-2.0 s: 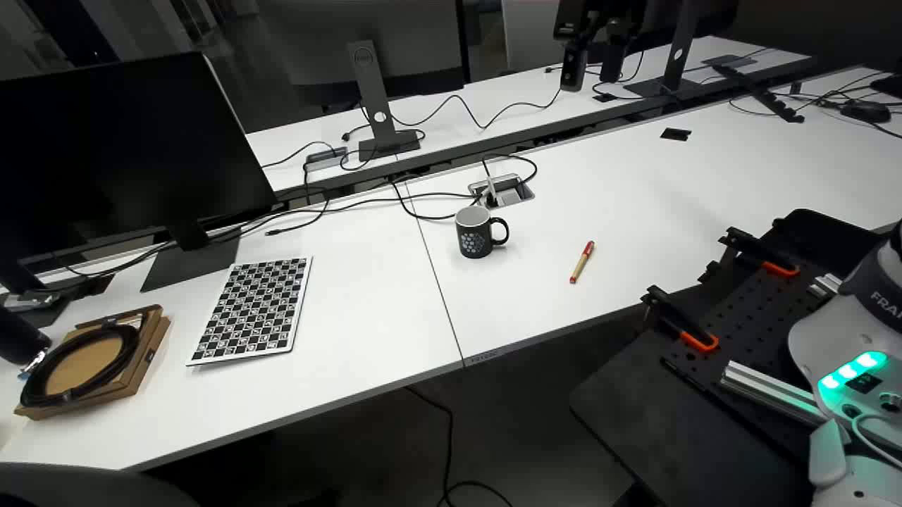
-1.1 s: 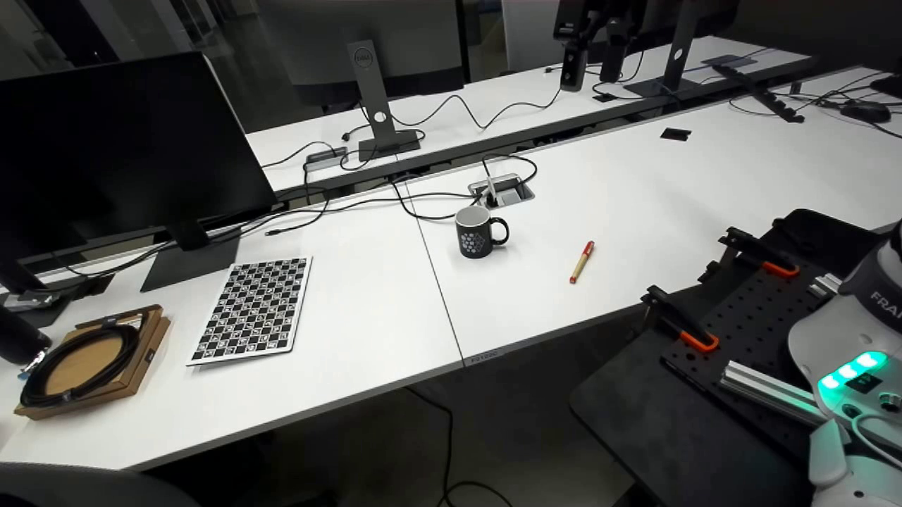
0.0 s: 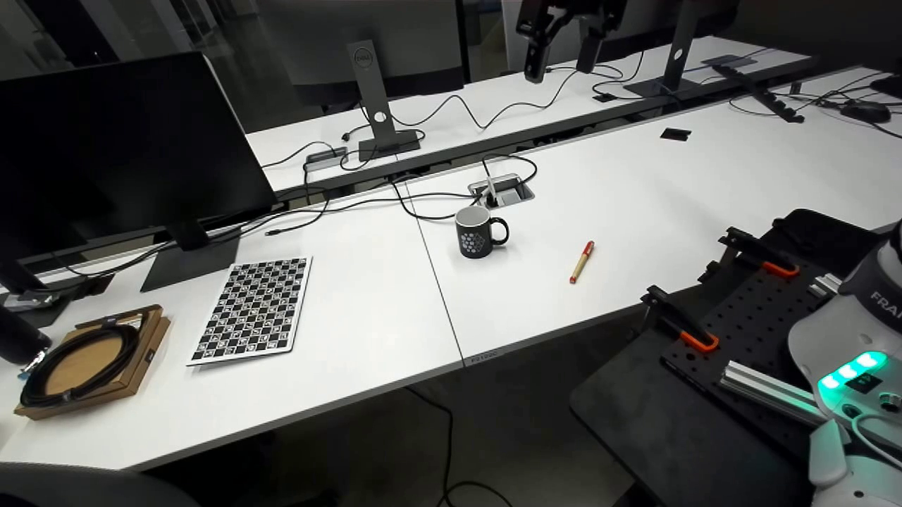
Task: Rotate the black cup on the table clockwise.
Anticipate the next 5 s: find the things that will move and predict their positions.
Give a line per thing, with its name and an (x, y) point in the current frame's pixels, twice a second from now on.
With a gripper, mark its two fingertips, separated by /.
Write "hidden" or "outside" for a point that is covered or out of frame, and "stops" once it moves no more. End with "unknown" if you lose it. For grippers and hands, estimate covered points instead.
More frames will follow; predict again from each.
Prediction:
gripper: (581, 74)/(534, 83) (549, 98)/(504, 122) (541, 108)/(495, 134) (540, 121)/(495, 146) (522, 165)/(483, 188) (510, 171)/(474, 198) (500, 190)/(465, 217) (501, 192)/(466, 218) (506, 201)/(471, 223) (503, 202)/(469, 222) (502, 198)/(468, 215)

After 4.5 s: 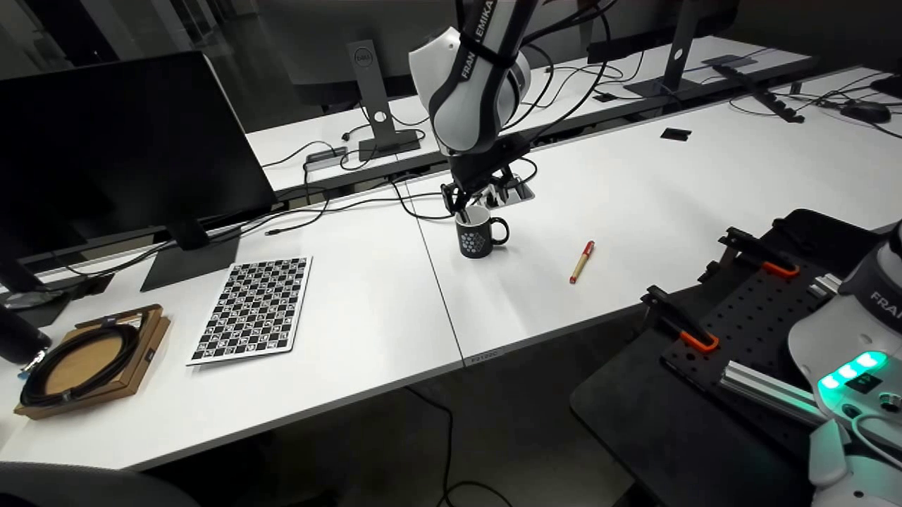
black mug: (479, 232) (479, 232) (479, 232) (479, 232) (478, 233) (476, 235) (472, 237) (466, 238) stops
gripper: (503, 202)/(469, 222) (503, 198)/(468, 215) (505, 206)/(470, 219) (511, 213)/(476, 223) (501, 222)/(481, 227) (490, 226)/(486, 227) (486, 230)/(482, 230) (480, 235)/(476, 235) stops

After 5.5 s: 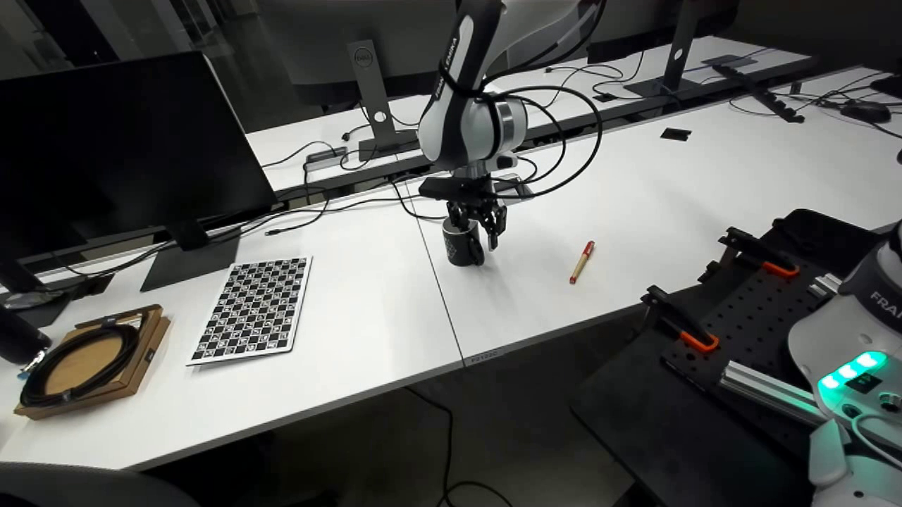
gripper: (492, 250)/(469, 245) (490, 234)/(455, 229) (487, 219)/(449, 221) (491, 217)/(455, 225) (492, 218)/(458, 229) (483, 220)/(457, 228) (473, 224)/(467, 226) (473, 224)/(470, 224) (475, 225)/(472, 225) (478, 232)/(475, 232) (479, 237)/(476, 236)

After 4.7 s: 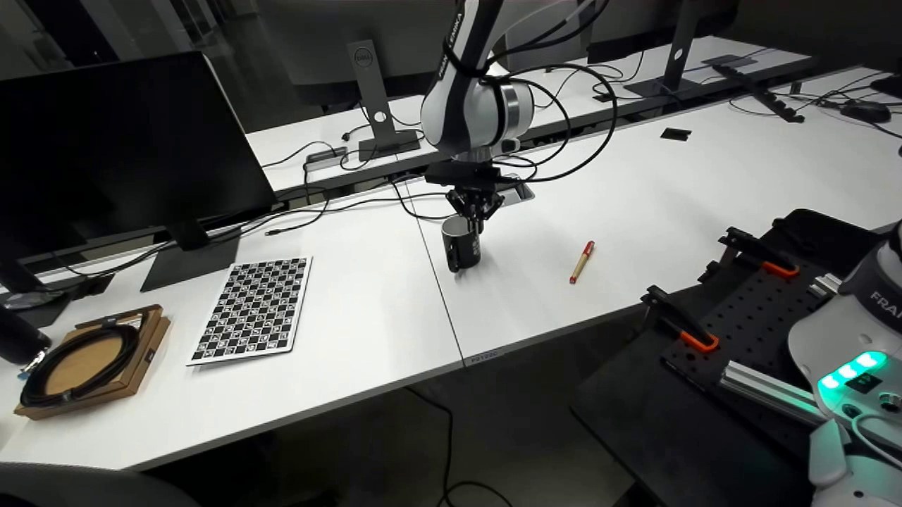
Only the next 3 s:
gripper: (478, 235)/(475, 234) (483, 236)/(480, 235) (490, 235)/(488, 233) (494, 237)/(483, 230) (494, 226)/(466, 212) (482, 191)/(442, 185) (475, 168)/(430, 173)

